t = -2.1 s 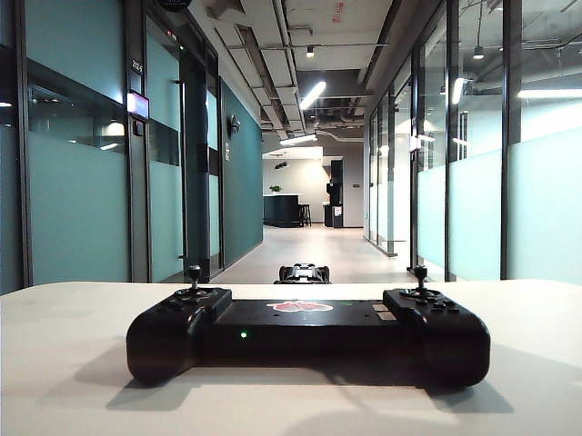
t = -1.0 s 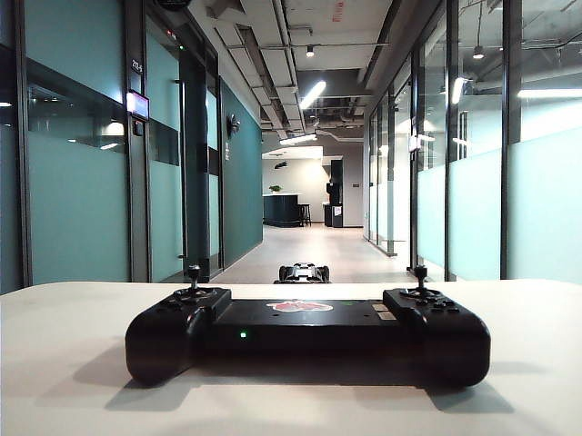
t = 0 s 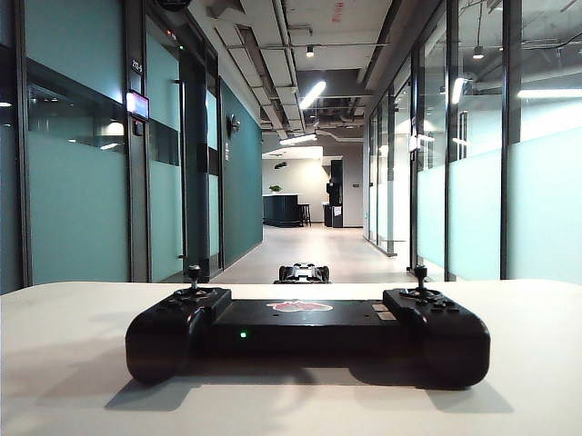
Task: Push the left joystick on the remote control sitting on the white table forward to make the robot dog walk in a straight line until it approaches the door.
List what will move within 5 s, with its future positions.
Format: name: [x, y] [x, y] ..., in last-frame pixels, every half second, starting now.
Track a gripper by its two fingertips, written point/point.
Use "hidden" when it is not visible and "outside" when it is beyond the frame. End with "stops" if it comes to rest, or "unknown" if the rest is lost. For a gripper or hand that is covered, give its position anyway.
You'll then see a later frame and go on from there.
black remote control: [308, 334] [308, 334] [308, 334] [308, 334] [308, 334] [308, 334] [308, 332] [307, 328] [333, 335] [339, 333] [339, 333]
robot's left gripper: outside [108, 63]/[108, 63] [119, 70]/[119, 70] [119, 70]/[119, 70] [123, 65]/[123, 65] [123, 65]/[123, 65] [121, 68]/[121, 68] [127, 67]/[127, 67] [151, 133]/[151, 133] [214, 225]/[214, 225] [237, 278]/[237, 278]
robot's right gripper: outside [556, 66]/[556, 66] [457, 171]/[457, 171] [376, 248]/[483, 262] [402, 296]/[497, 301] [394, 347]/[489, 350] [384, 366]/[476, 367] [409, 366]/[461, 366] [444, 376]/[501, 374] stops

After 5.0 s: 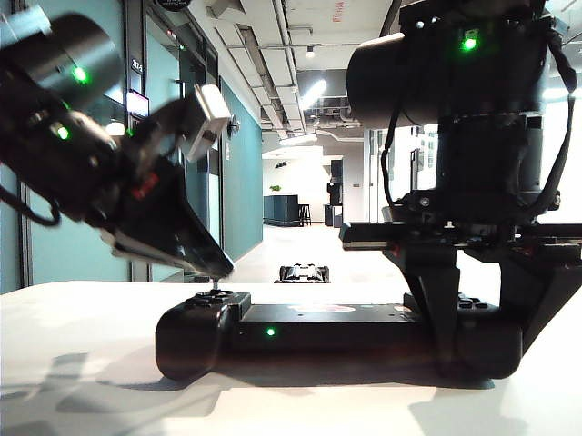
robot dog: [304, 275] [304, 275] [304, 275] [306, 273] [309, 269] [312, 265] [315, 260] [318, 257] [320, 253] [321, 249] [322, 247]
robot's left gripper: [237, 279]/[237, 279] [246, 291]/[246, 291] [247, 287]/[247, 287] [247, 287]/[247, 287] [247, 287]/[247, 287] [247, 287]/[247, 287] [247, 287]/[247, 287] [247, 287]/[247, 287] [247, 287]/[247, 287] [248, 287]/[248, 287] [233, 129]/[233, 129]

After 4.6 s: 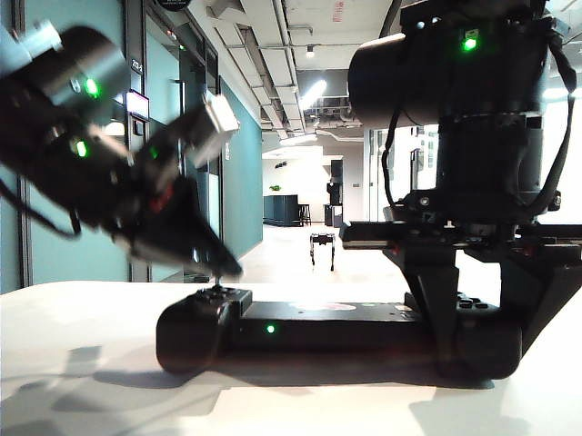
robot's left gripper: [247, 276]/[247, 276] [215, 102]/[215, 102] [195, 49]/[195, 49] [168, 42]/[168, 42] [123, 36]/[123, 36] [76, 69]/[76, 69] [62, 113]/[62, 113] [60, 162]/[60, 162] [44, 108]/[44, 108] outside outside
robot's right gripper: [444, 376]/[502, 377] [444, 375]/[501, 375] [438, 373]/[529, 367] [460, 209]/[463, 209] [488, 55]/[488, 55] [533, 46]/[533, 46] [511, 93]/[511, 93] [528, 112]/[528, 112] stops

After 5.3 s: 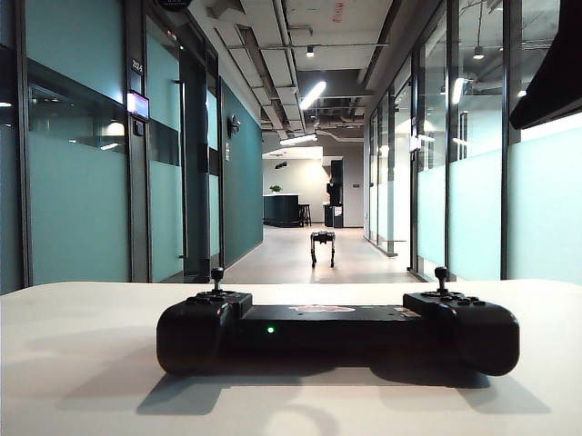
robot's right gripper: [527, 113]/[527, 113] [527, 113]/[527, 113] [527, 113]/[527, 113] [527, 113]/[527, 113] [527, 113]/[527, 113] [527, 113]/[527, 113] [527, 113]/[527, 113] outside outside outside outside

